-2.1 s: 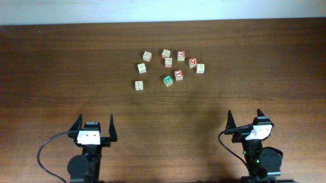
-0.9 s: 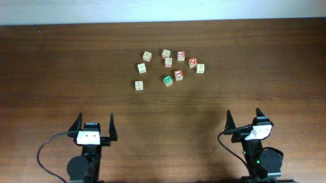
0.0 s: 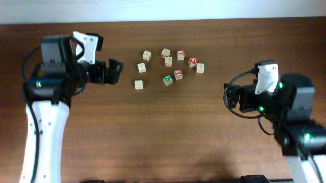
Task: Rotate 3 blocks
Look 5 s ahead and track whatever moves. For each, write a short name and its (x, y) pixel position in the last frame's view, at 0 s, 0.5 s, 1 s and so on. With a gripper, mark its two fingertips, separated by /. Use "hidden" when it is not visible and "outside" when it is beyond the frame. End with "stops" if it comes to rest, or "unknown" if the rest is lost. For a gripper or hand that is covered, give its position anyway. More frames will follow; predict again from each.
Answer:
plain cream letter block: (139, 85) (139, 85) (136, 94) (133, 103) (146, 120) (146, 120) (146, 120) (146, 120) (145, 120) (144, 119) hidden
green B block: (168, 81) (168, 81) (168, 81) (168, 81) (168, 81) (168, 81) (167, 83) (159, 93) (155, 108) (156, 122) (156, 122)
robot's left gripper: (96, 61)/(121, 66) (123, 76)/(140, 75) (135, 85)/(140, 85) (130, 100)/(137, 101) (141, 114)/(152, 114) (157, 65)/(175, 65) (163, 78)/(171, 77) (158, 84)/(164, 86) (155, 118)/(162, 119) (155, 72)/(172, 73) (172, 71)/(188, 72)
robot's right gripper: (225, 86)/(252, 82) (212, 87)/(234, 86) (212, 87)/(234, 87) (212, 88)/(234, 87) (212, 89)/(234, 89) (212, 90)/(234, 90) (212, 92)/(234, 93) (212, 93)/(234, 93) (212, 91)/(234, 91) (212, 83)/(234, 85) (218, 88)/(243, 91)

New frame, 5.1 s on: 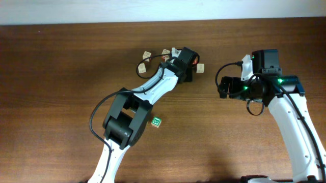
robot's left gripper: (173, 72)/(188, 72) (163, 95)/(169, 96) (163, 115)/(178, 120) (91, 62)/(112, 56) (90, 61)/(116, 53) stops
robot's right gripper: (219, 89)/(243, 91) (219, 90)/(243, 93) (219, 91)/(244, 94) (145, 116)/(163, 110) (164, 128)/(169, 128) (171, 114)/(173, 114) (169, 105)/(170, 105) (174, 100)/(174, 100) (155, 115)/(168, 115) (152, 122)/(163, 122) (169, 100)/(175, 100)

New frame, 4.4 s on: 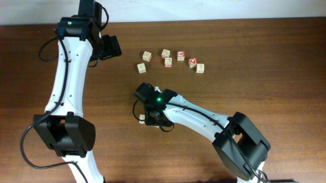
plain cream letter block: (144, 119) (144, 119) (144, 119) (148, 115) (155, 109) hidden (166, 103) (166, 103) (166, 103) (164, 103) (159, 103)
green B block: (156, 122) hidden hidden (173, 103) (173, 103) hidden (177, 102) (177, 102) (177, 102) (172, 103) (166, 104)
red Y block: hidden hidden (186, 104) hidden hidden hidden (186, 104) (186, 102) (185, 102) (179, 103) (174, 105)
robot's right gripper: (151, 120)/(162, 121) (166, 103)/(172, 103) (167, 102)/(178, 102) (137, 115)/(151, 113) (151, 107)/(158, 107) (161, 100)/(171, 99) (195, 102)/(197, 102) (185, 110)/(185, 110) (194, 97)/(194, 97) (183, 101)/(183, 101) (181, 102)/(181, 102)

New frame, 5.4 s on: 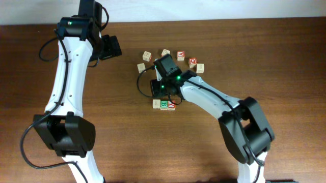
plain cream letter block: (156, 104) (156, 105) (156, 105) (156, 105) (157, 105) (157, 105) (157, 105) (157, 105) (153, 104) (150, 105) (148, 106)
green B block: (164, 105) (164, 105) (164, 105) (164, 105) (164, 105) (165, 105) (165, 105) (164, 105) (161, 104) (156, 104) (154, 103)
red Y block: (172, 105) (172, 105) (172, 105) (172, 105) (172, 105) (172, 105) (173, 105) (172, 105) (168, 103) (164, 102) (161, 101)
robot's left gripper: (91, 61)/(116, 53) (91, 61)/(116, 53) (92, 60)/(117, 53) (144, 100)/(144, 100) (152, 105)/(152, 105) (153, 105)/(153, 105) (153, 106)/(153, 106) (152, 106)/(152, 106) (151, 106)/(151, 106) (148, 107)/(148, 107) (146, 107)/(146, 107)
robot's right gripper: (155, 88)/(155, 88) (154, 98)/(154, 98) (190, 88)/(196, 88) (188, 96)/(188, 96) (186, 100)/(186, 100) (182, 102)/(182, 102) (179, 104)/(179, 104) (176, 105)/(176, 105) (173, 102)/(173, 102) (168, 101)/(168, 101) (163, 99)/(163, 99)

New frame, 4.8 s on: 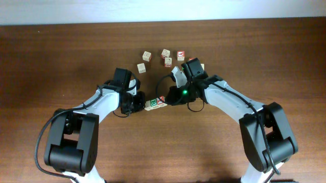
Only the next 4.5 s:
plain cream letter block: (148, 106) (147, 105) hidden hidden (156, 103) stops
red Y block: (161, 101) (160, 100) (156, 99) (153, 98) stops
robot's left gripper: (146, 107)/(146, 107) (146, 107)/(146, 107) (145, 107)/(145, 107) (152, 107)/(152, 107) (129, 103)/(129, 103) (98, 94)/(122, 86) (98, 95)/(122, 87) (98, 94)/(122, 86) (97, 95)/(122, 87) (88, 111)/(116, 114)
robot's right gripper: (165, 100)/(165, 100) (163, 99)/(163, 99) (162, 99)/(162, 99) (149, 110)/(149, 110) (181, 91)/(181, 91) (228, 123)/(257, 117) (233, 109)/(262, 107) (227, 112)/(254, 109) stops

